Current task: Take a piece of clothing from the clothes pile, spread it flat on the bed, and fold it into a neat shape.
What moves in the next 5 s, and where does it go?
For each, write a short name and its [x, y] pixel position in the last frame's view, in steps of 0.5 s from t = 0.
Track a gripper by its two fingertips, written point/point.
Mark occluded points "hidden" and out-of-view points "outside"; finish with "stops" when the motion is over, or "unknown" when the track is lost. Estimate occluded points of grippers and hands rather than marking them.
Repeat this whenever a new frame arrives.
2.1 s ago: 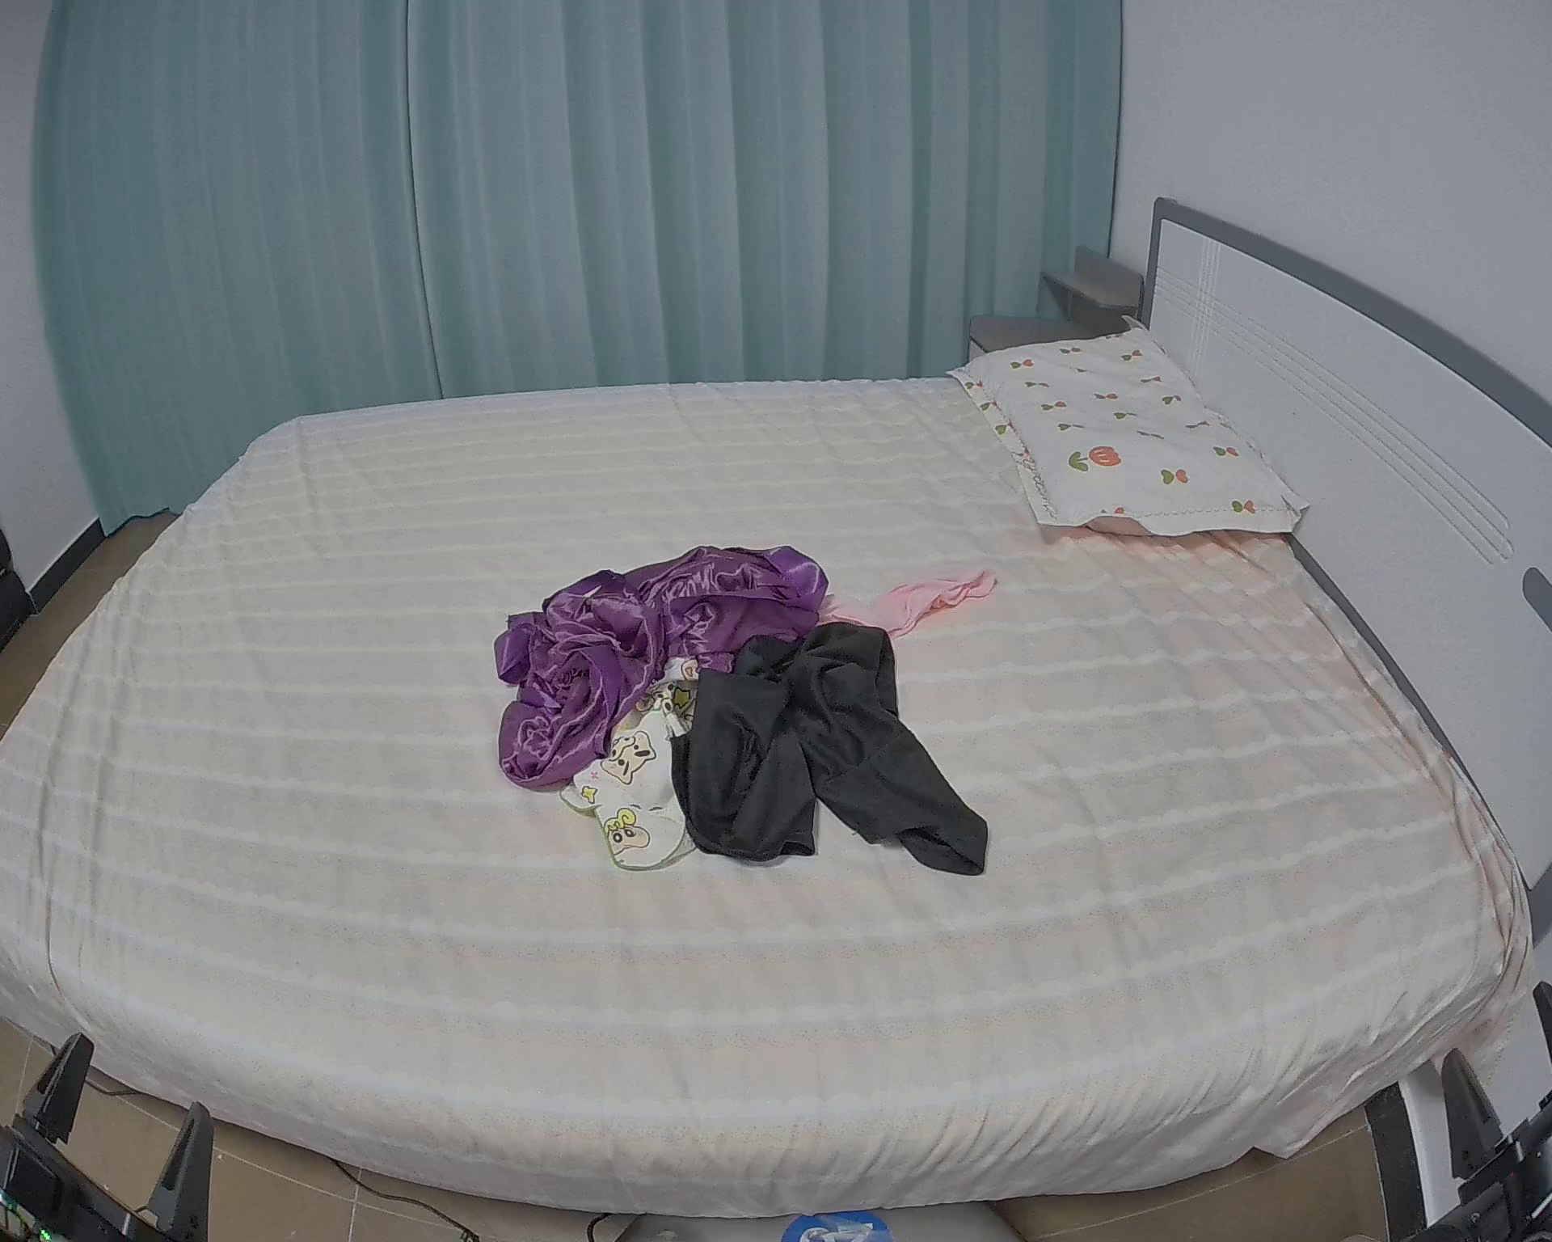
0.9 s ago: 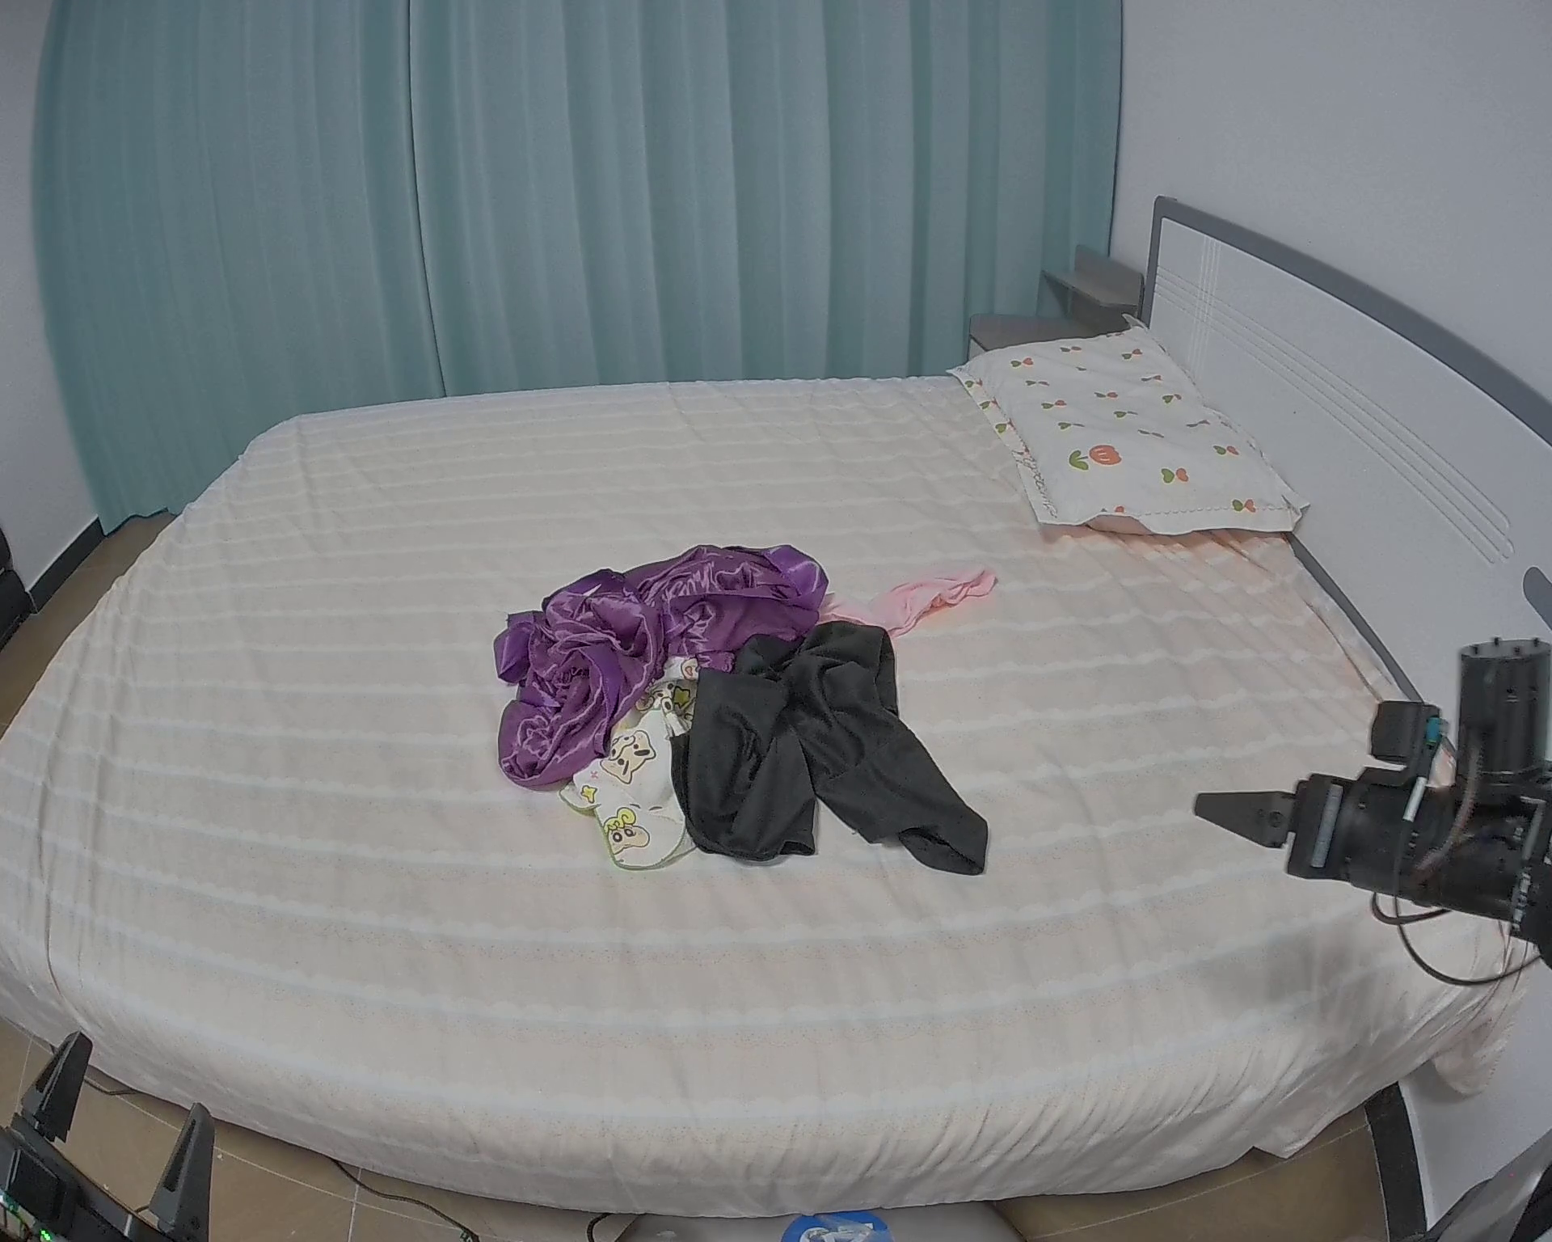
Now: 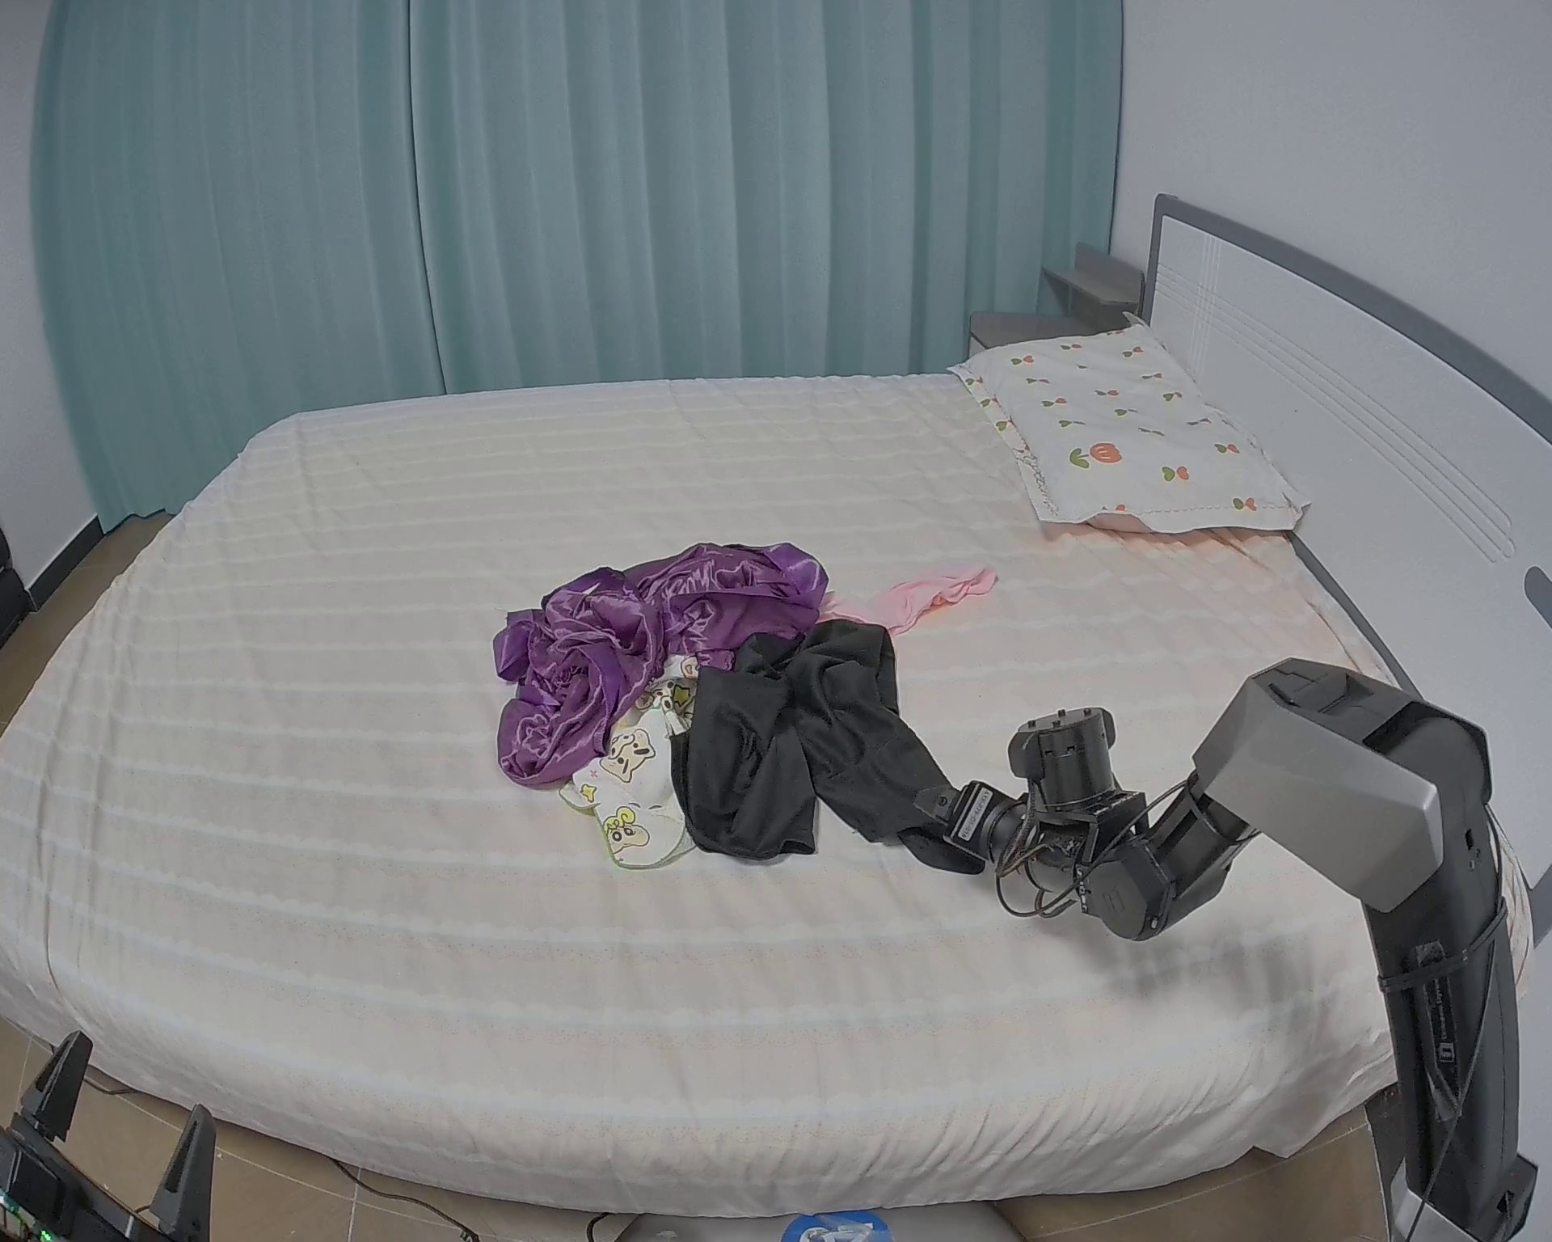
black T-shirt: [815, 747] [815, 747] [826, 751] [862, 767] [878, 781] stops
robot's left gripper: [86, 1037]/[202, 1109] [87, 1038]/[202, 1109] [87, 1038]/[201, 1108] [62, 944]/[160, 1021] [243, 859]/[346, 884] [490, 834]/[606, 816] [699, 831]/[803, 795] [729, 872]/[825, 830] [694, 840]/[791, 795] [699, 840]/[794, 797] [746, 831]/[752, 827]
robot's right gripper: [923, 790]/[1004, 835] [928, 804]/[945, 813] [965, 831]/[969, 834] [1023, 861]/[1026, 865] [1024, 866]/[1027, 870] [1018, 874]/[1021, 878] stops

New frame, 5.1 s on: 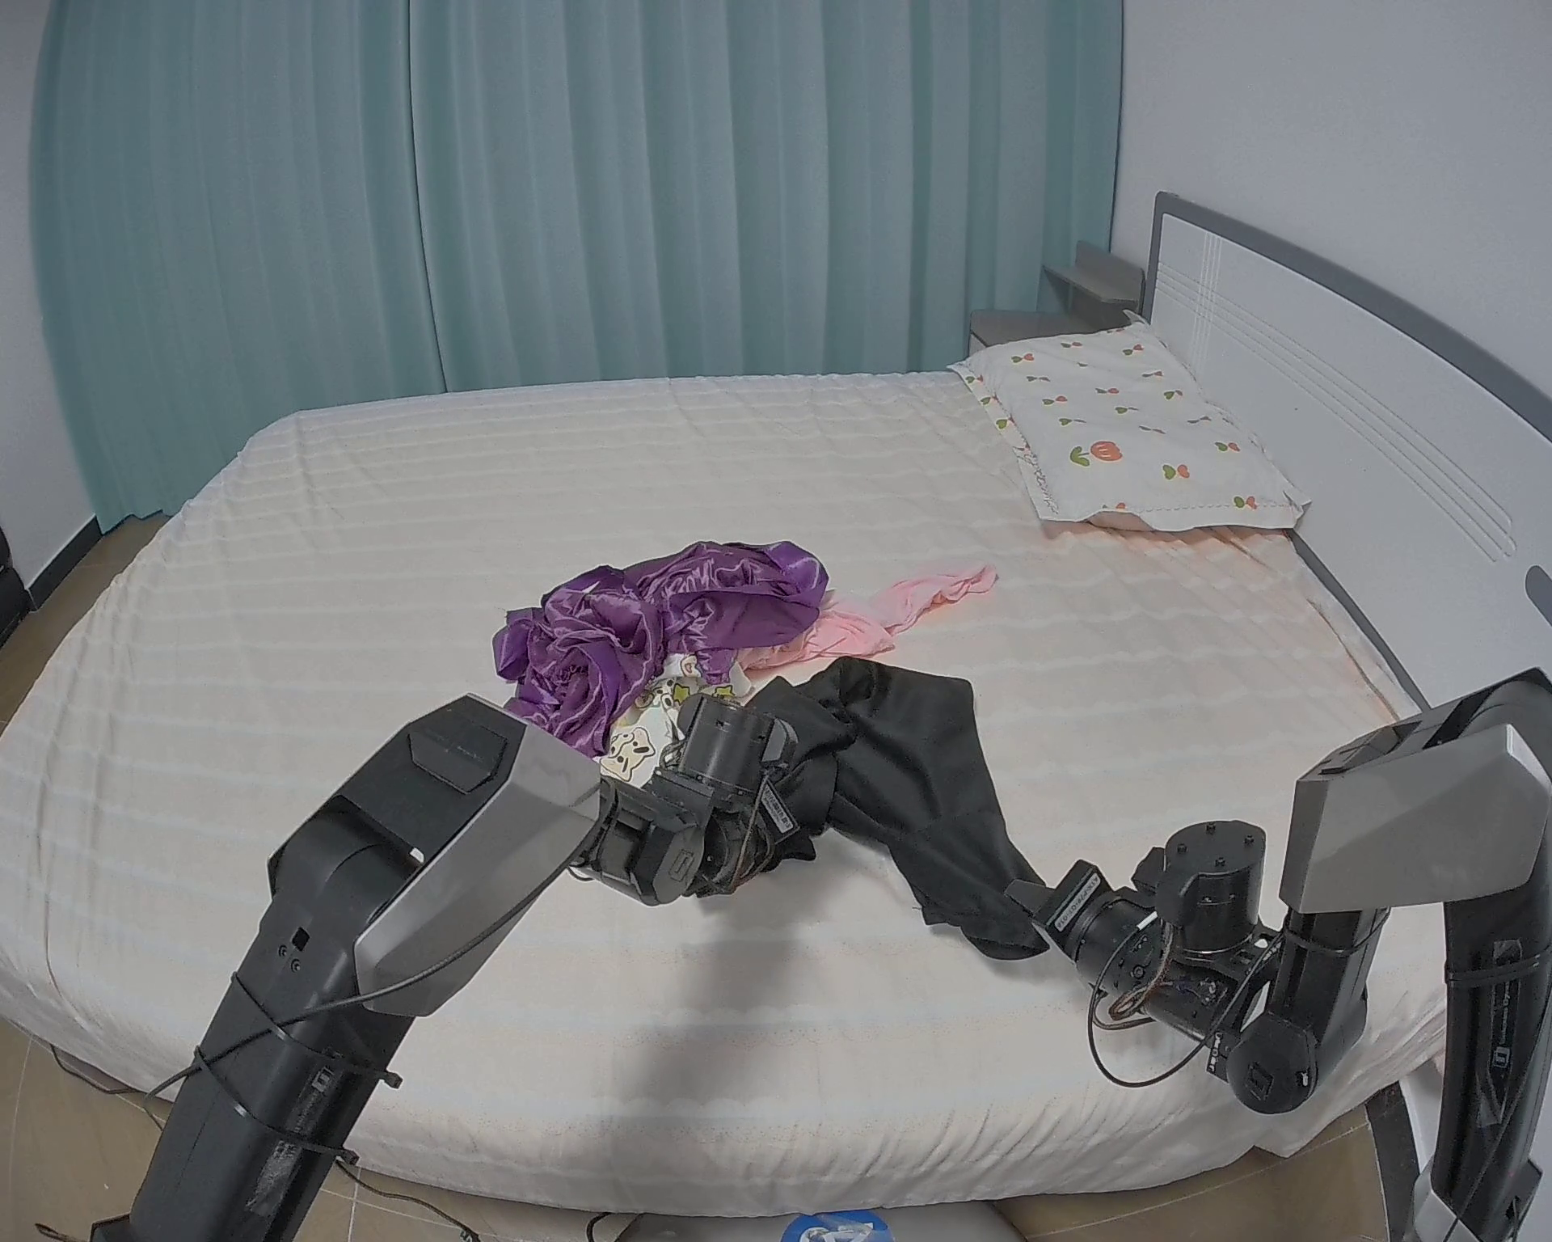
black T-shirt: [878, 786] [869, 819] [861, 851] [858, 870] [864, 867] [870, 865] [877, 866] [887, 870] [894, 874] stops
robot's left gripper: [742, 830]/[747, 827] [718, 740]/[724, 735] [617, 670]/[622, 663] [633, 791]/[638, 784] [633, 809]/[638, 803] [615, 793]/[620, 786] [609, 790]/[613, 783] [593, 767]/[597, 759] [580, 759]/[584, 751] [576, 770]/[580, 762] [567, 783]/[571, 776]
robot's right gripper: [1018, 880]/[1021, 884] [1046, 751]/[1048, 756] [1100, 563]/[1102, 568] [1005, 743]/[1008, 747] [1008, 756]/[1010, 760] [1016, 745]/[1018, 749] [1023, 737]/[1026, 741] [1030, 721]/[1033, 725] [1040, 703]/[1042, 708] stops

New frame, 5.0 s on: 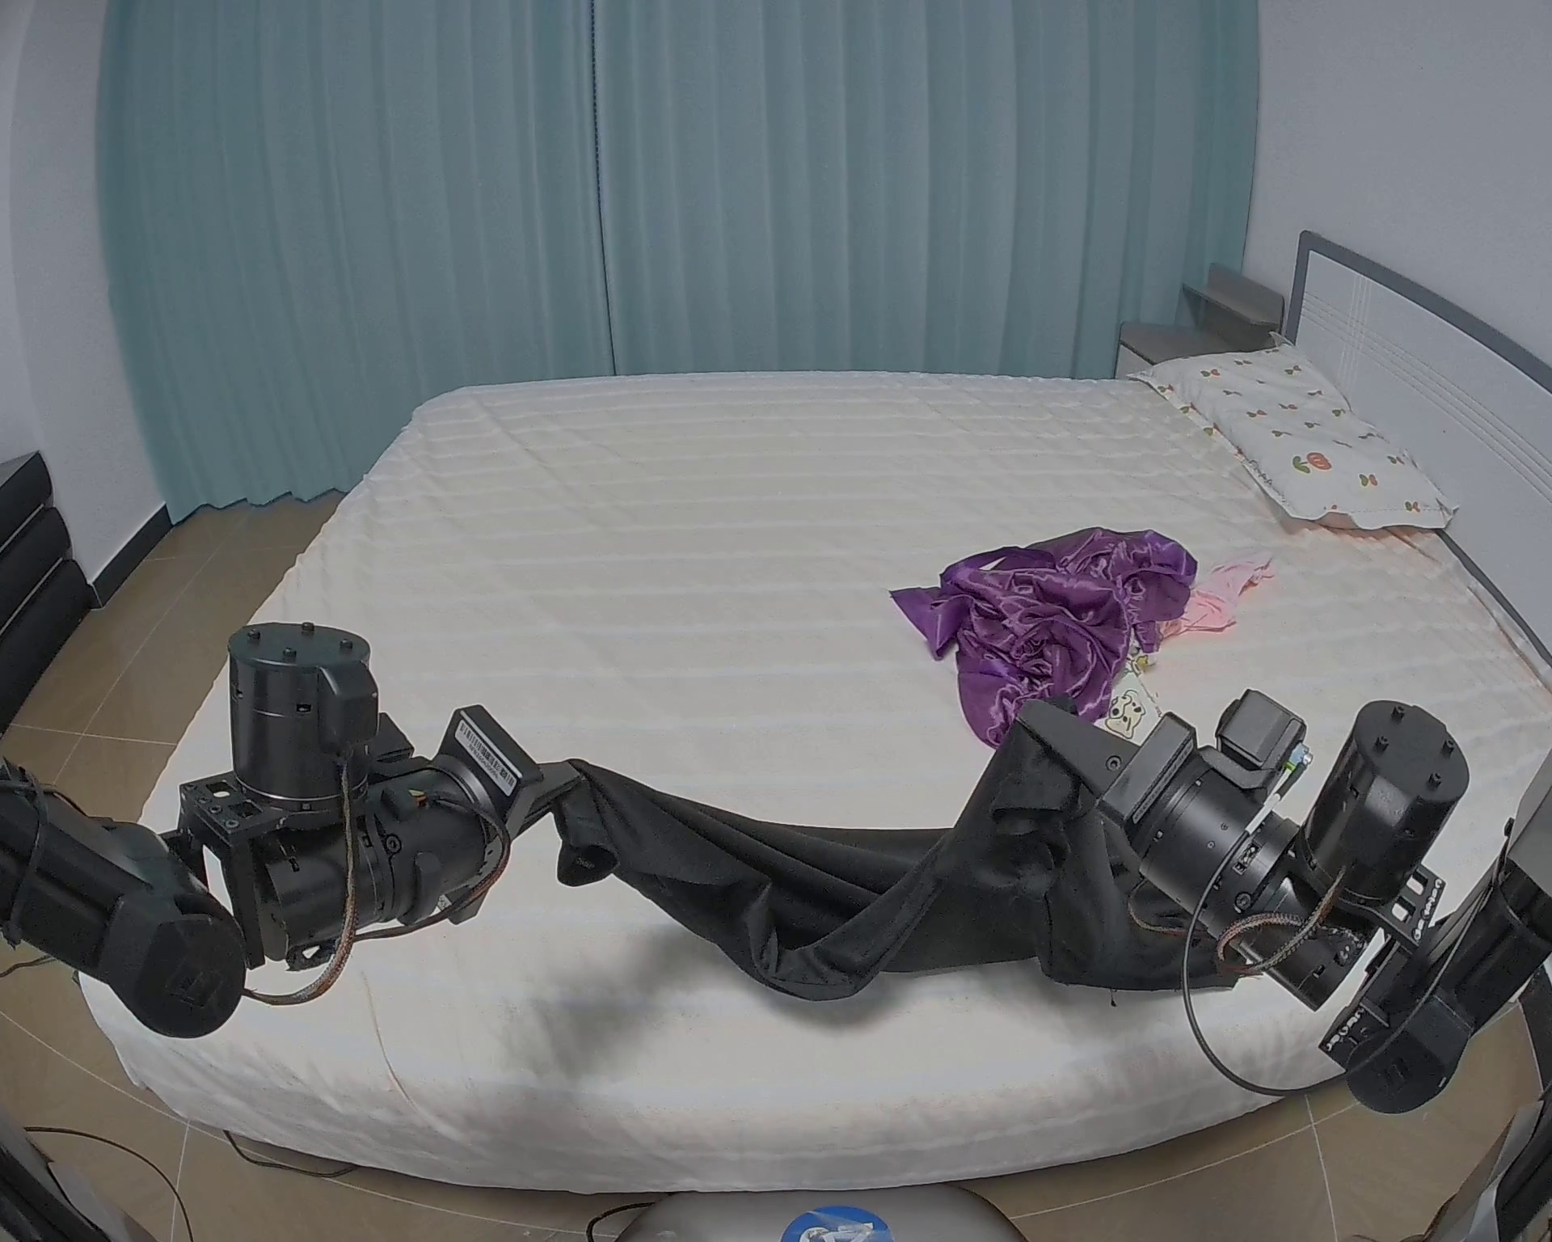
black T-shirt: [897, 885] [897, 902] [875, 911] [890, 803] [915, 758] [906, 818] [881, 899] [875, 957] stops
robot's left gripper: [567, 783]/[571, 776] [578, 838]/[583, 832] [528, 826]/[533, 819] [429, 616]/[431, 604] [444, 521]/[447, 509] [529, 629]/[533, 620] [562, 706]/[565, 699] [521, 760]/[561, 655] [492, 814]/[530, 711] [485, 889]/[524, 785] [474, 962]/[530, 869]
robot's right gripper: [1032, 706]/[1035, 710] [1029, 782]/[1032, 785] [1150, 752]/[1151, 755] [1445, 299]/[1442, 308] [1298, 102]/[1300, 111] [1084, 316]/[1087, 322] [1010, 463]/[1020, 474] [1010, 608]/[1086, 653] [1035, 639]/[1113, 677] [1048, 586]/[1121, 633] [1076, 771]/[1145, 820]

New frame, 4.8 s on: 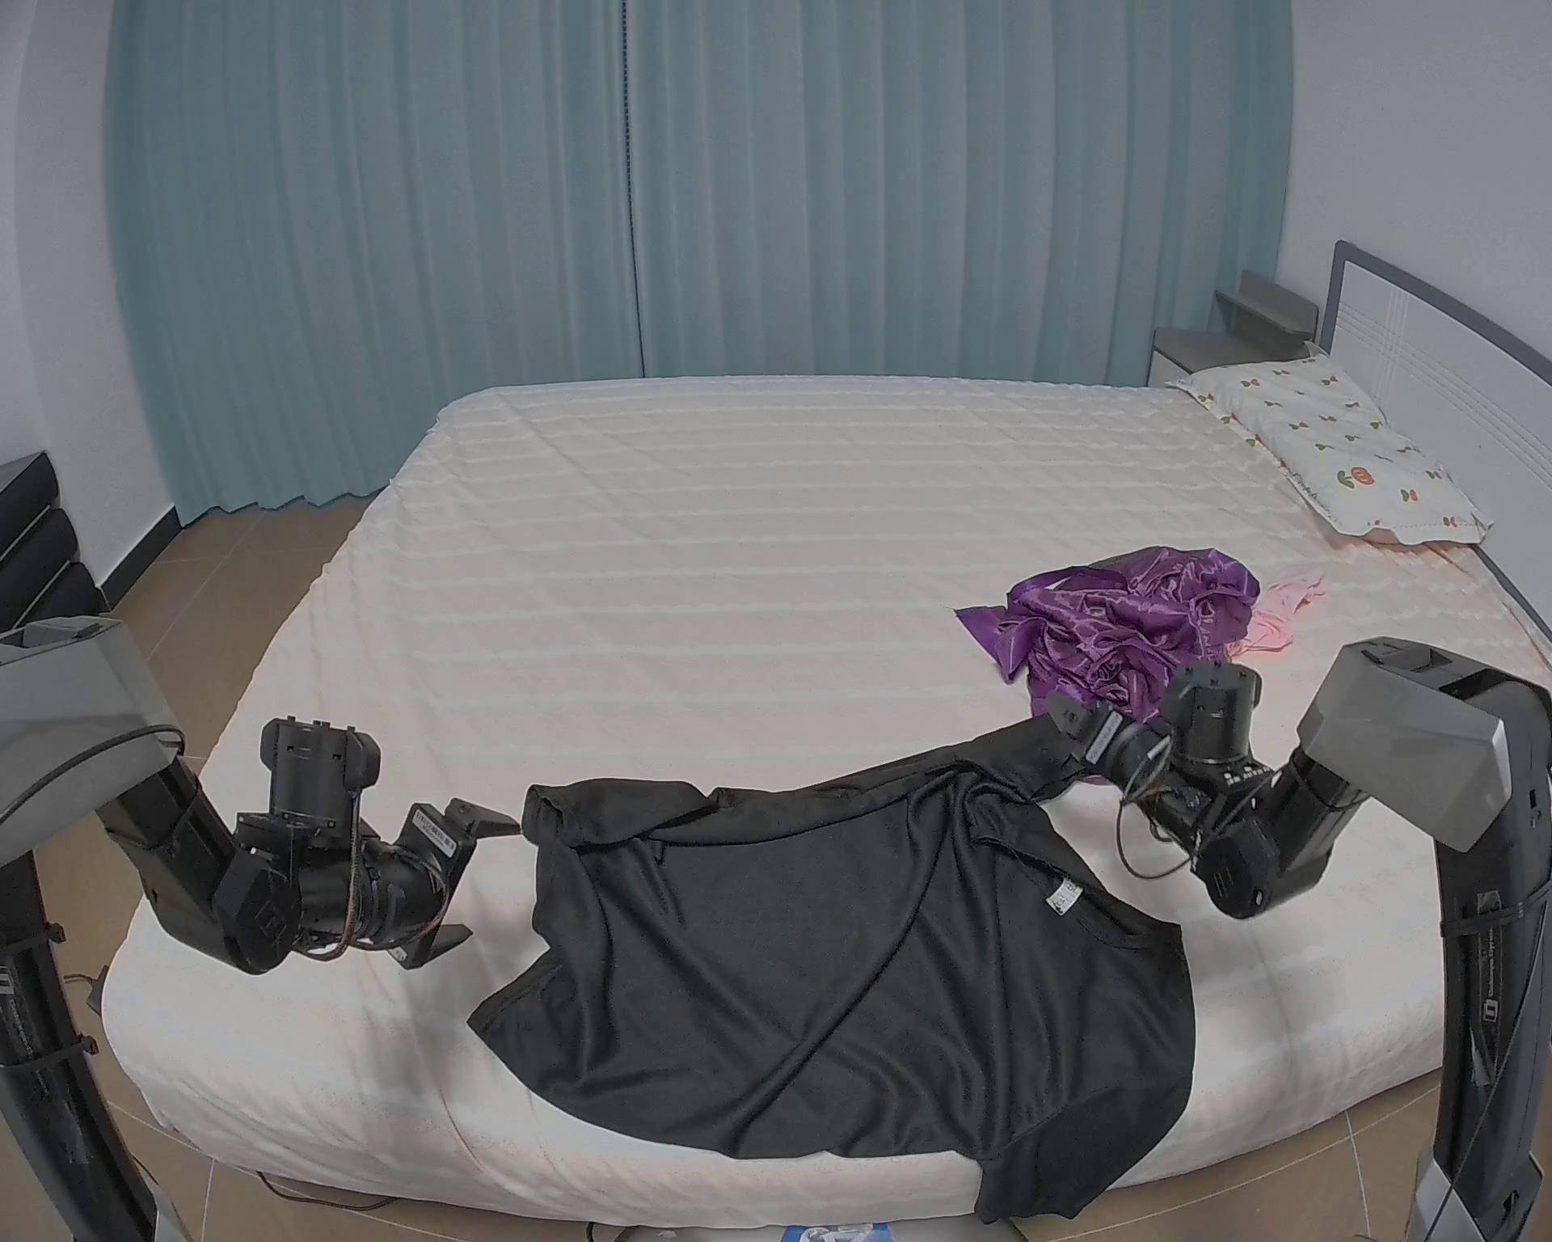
black T-shirt: [868, 965] [868, 965] [867, 946] [866, 926] [866, 914] [866, 912] [863, 912] [841, 924] [841, 924] [834, 912] [834, 912]
robot's left gripper: [470, 934]/[519, 836] [474, 1000]/[546, 923] [469, 1024]/[548, 955] [472, 1020]/[551, 951] [474, 988]/[553, 920] [500, 984]/[558, 945] [480, 1051]/[486, 1048] [431, 1097]/[438, 1096] [423, 1090]/[430, 1089] [425, 1098]/[431, 1097] [436, 1102]/[443, 1101]
robot's right gripper: [1060, 710]/[1134, 754] [1096, 826]/[1159, 881] [1106, 846]/[1169, 901] [1109, 851]/[1173, 906] [1105, 846]/[1169, 901] [1102, 852]/[1166, 904] [1117, 885]/[1185, 924] [1110, 922]/[1181, 948] [1120, 898]/[1138, 905] [1130, 822]/[1142, 828] [1125, 851]/[1186, 882]

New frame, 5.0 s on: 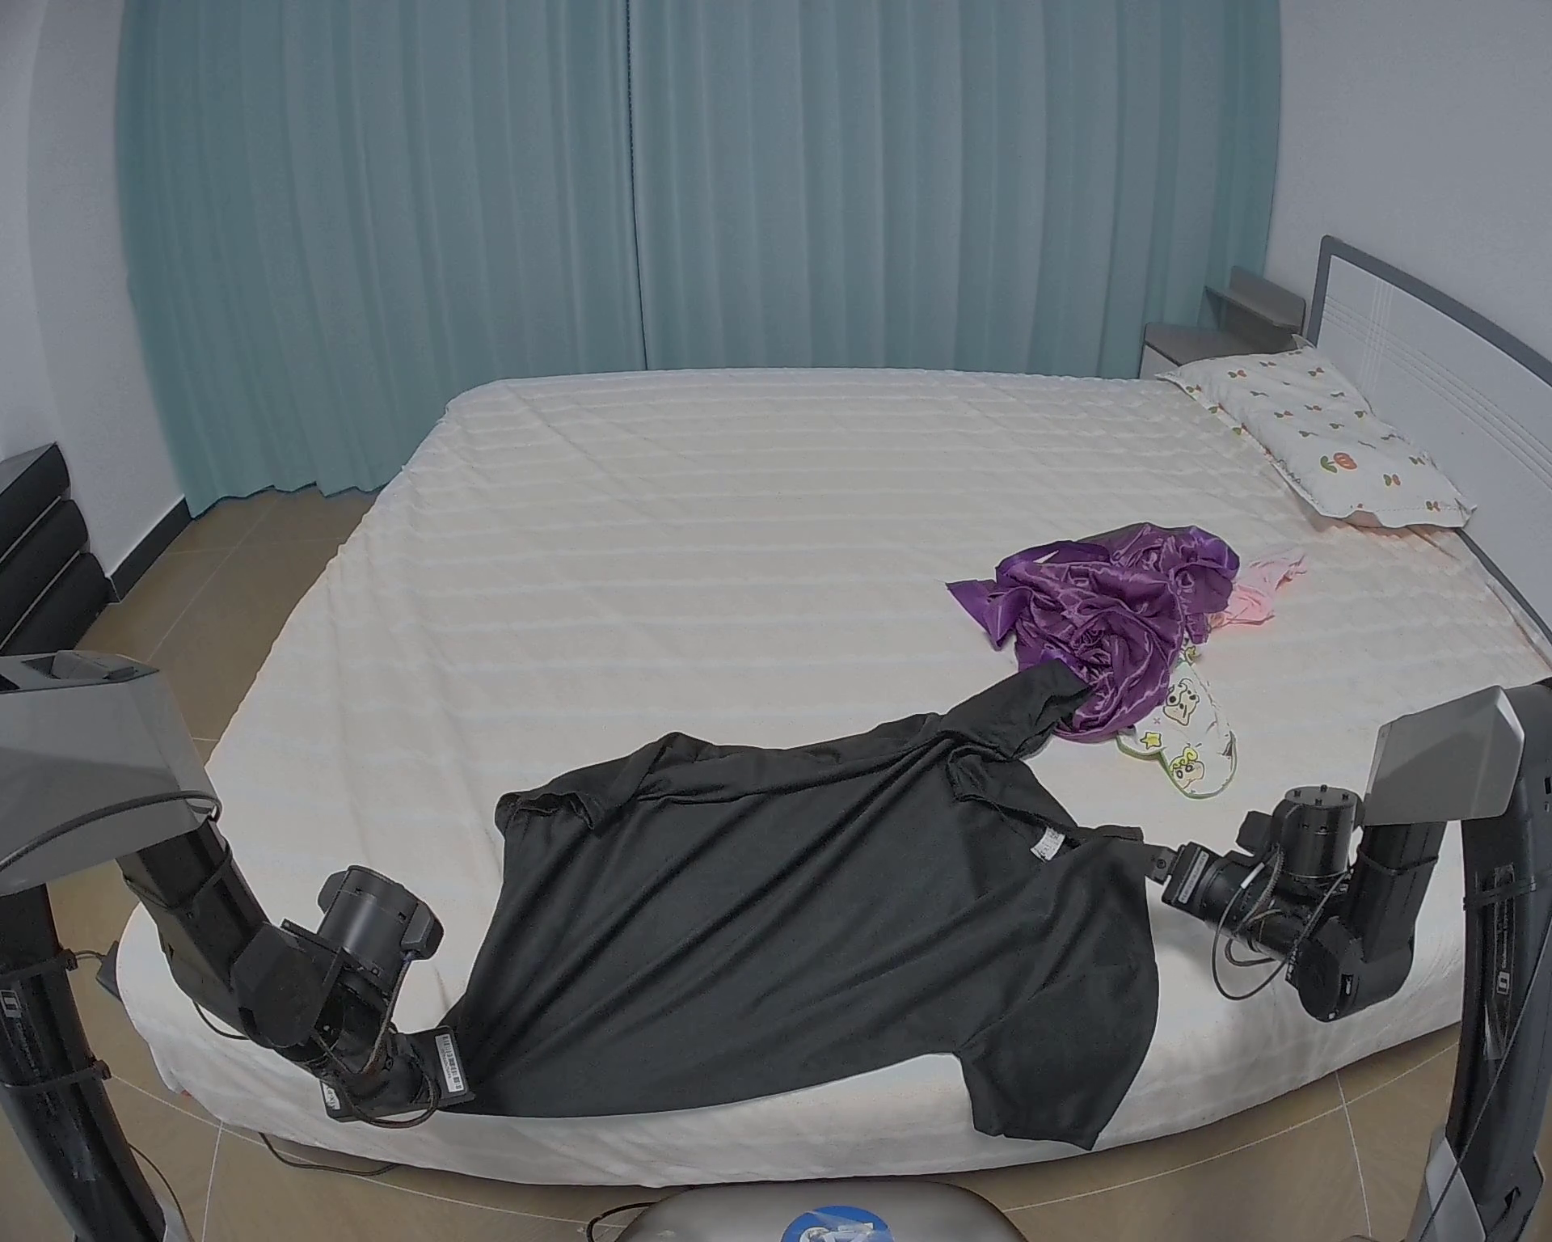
black T-shirt: [834, 912] [834, 912] [834, 914] [839, 923] [844, 935] [842, 938] [846, 973] [854, 980] [834, 978] stops
robot's left gripper: [436, 1102]/[443, 1101] [437, 1102]/[443, 1101] [442, 1106]/[448, 1105] [440, 1126]/[446, 1126] [412, 1131]/[494, 1123] [400, 1070]/[505, 1034] [418, 1045]/[519, 999] [431, 1042]/[528, 988] [462, 993]/[546, 919] [504, 869]/[579, 792] [523, 857]/[589, 792]
robot's right gripper: [1125, 851]/[1186, 882] [1115, 943]/[1183, 959] [1119, 981]/[1131, 982] [1198, 1013]/[1202, 1013] [1167, 1010]/[1231, 1010] [1184, 907]/[1232, 955] [1177, 895]/[1225, 945] [1171, 898]/[1220, 947] [1160, 906]/[1210, 953] [1154, 913]/[1207, 959] [1145, 931]/[1200, 975]

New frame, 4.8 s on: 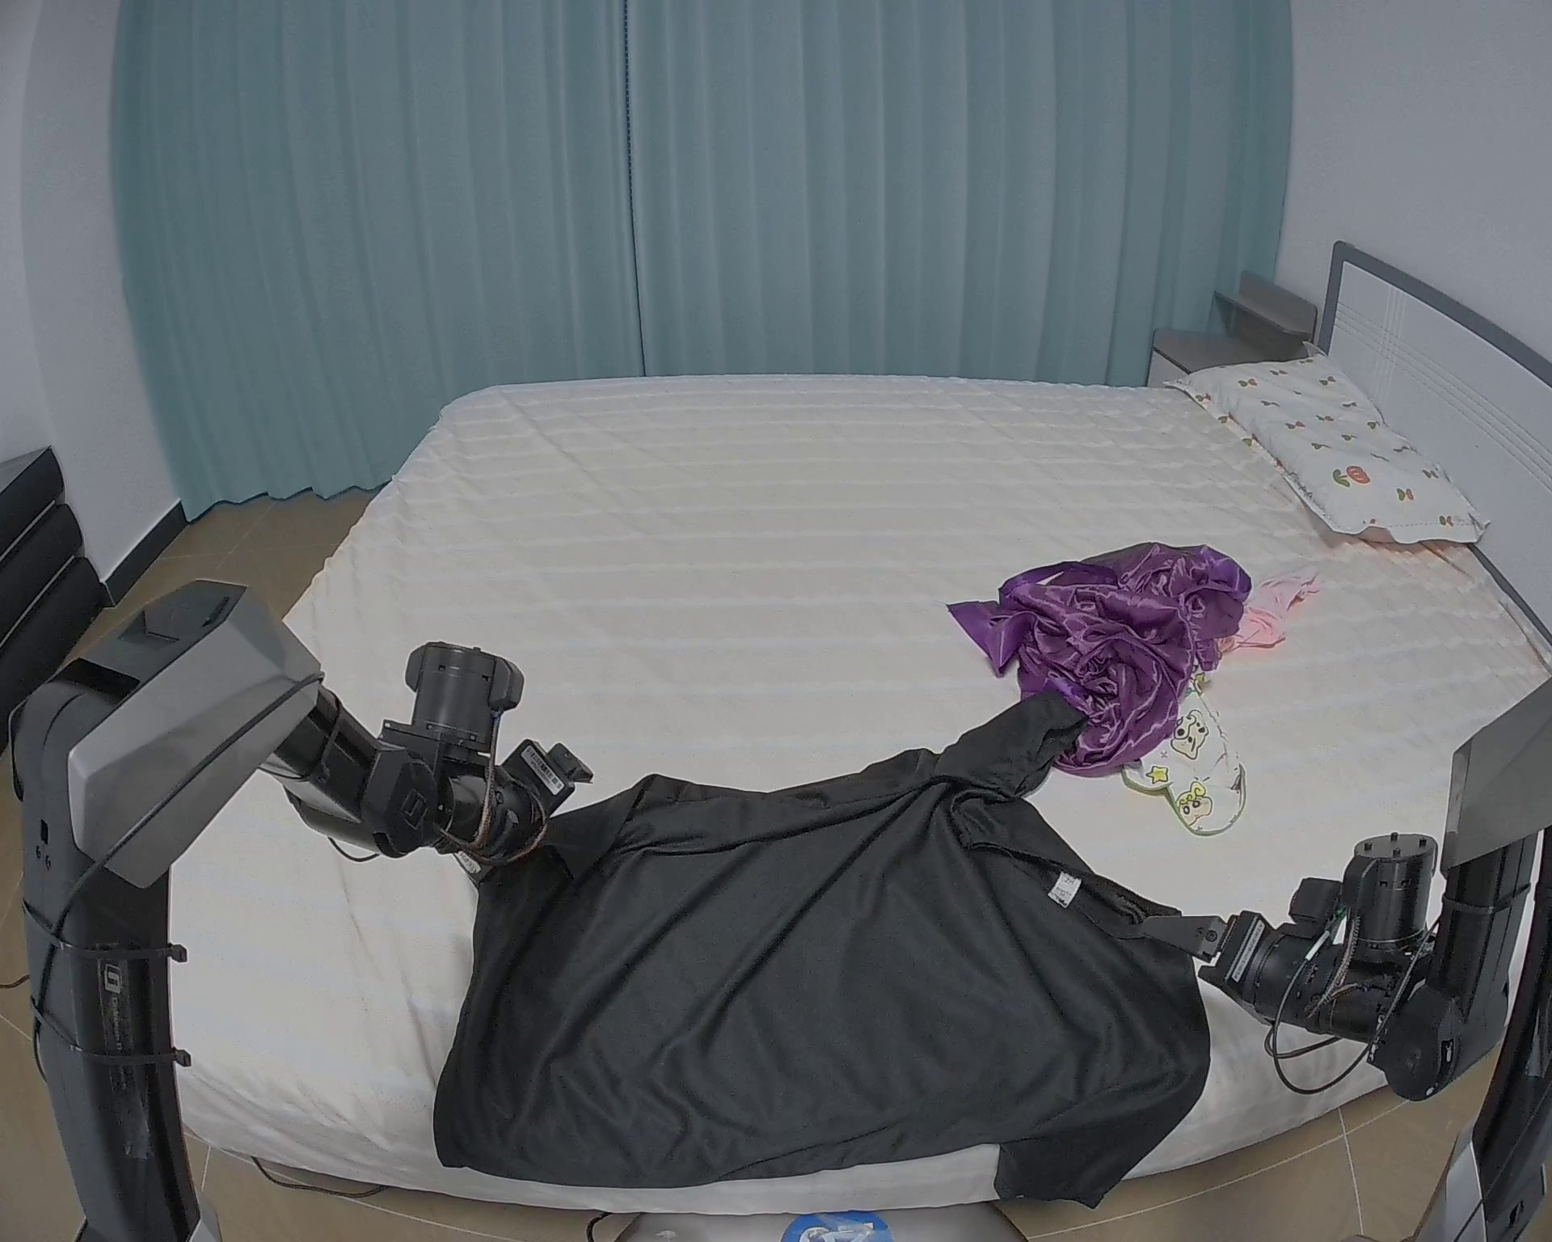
black T-shirt: [834, 975] [834, 975] [823, 963] [808, 949] stops
robot's left gripper: [518, 854]/[590, 780] [544, 829]/[549, 825] [478, 784]/[482, 780] [456, 740]/[459, 735] [442, 733]/[444, 728] [423, 782]/[464, 699] [440, 811]/[475, 719] [437, 825]/[473, 732] stops
robot's right gripper: [1149, 922]/[1203, 967] [1152, 927]/[1209, 972] [1154, 922]/[1211, 967] [1153, 918]/[1208, 966] [1153, 908]/[1206, 960] [1148, 860]/[1201, 917] [1022, 811]/[1113, 827] [936, 823]/[1032, 804] [981, 811]/[995, 809] [1044, 772]/[1050, 772] [1097, 760]/[1102, 761]

